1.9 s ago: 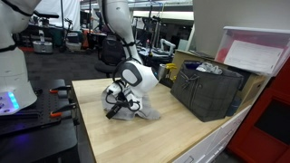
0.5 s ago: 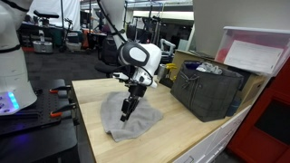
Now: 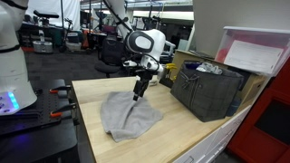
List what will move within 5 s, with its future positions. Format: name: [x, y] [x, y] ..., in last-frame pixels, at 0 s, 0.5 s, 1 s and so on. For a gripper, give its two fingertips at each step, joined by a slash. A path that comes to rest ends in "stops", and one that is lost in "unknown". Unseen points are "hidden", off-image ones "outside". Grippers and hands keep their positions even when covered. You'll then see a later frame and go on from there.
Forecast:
gripper: [136, 100]/[141, 97] [148, 99]/[151, 94] [157, 108]/[161, 101] [160, 112]/[162, 106] [161, 110]/[162, 107] [158, 113]/[160, 107] [158, 112]/[159, 110] [154, 111]/[154, 111] [155, 111]/[156, 109] stops

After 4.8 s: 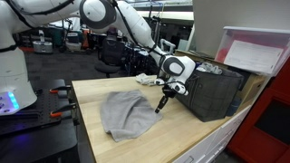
gray towel: [128, 115] [128, 115] [128, 115] [128, 115] [129, 115] [129, 115] [130, 115] [133, 116] [134, 116] stops
gripper: [156, 113]/[157, 112] [154, 110]/[155, 106] [154, 109]/[156, 104] [157, 114]/[160, 107] [155, 119]/[158, 114] [155, 119]/[156, 117] [158, 120]/[158, 120] [167, 119]/[167, 119] [171, 120]/[173, 119] [174, 122]/[181, 119] [168, 119]/[175, 113]

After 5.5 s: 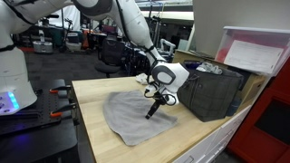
gripper: [148, 118]/[152, 111] [137, 116]/[140, 108] [142, 115]/[143, 107] [151, 118]/[152, 111] [159, 118]/[159, 116] [157, 117]/[157, 117] [163, 119]/[163, 118] [169, 121]/[169, 121] [175, 120]/[175, 120] [172, 111]/[172, 110] [152, 100]/[153, 98]

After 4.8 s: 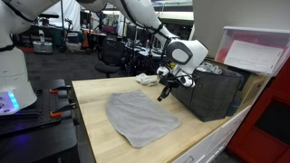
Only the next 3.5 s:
gripper: [160, 101]/[160, 100] [146, 113]/[148, 108] [148, 115]/[149, 107] [139, 104]/[137, 94] [137, 100]/[135, 91] [148, 85]/[145, 77] [144, 69]/[139, 62] [142, 62]/[135, 56]

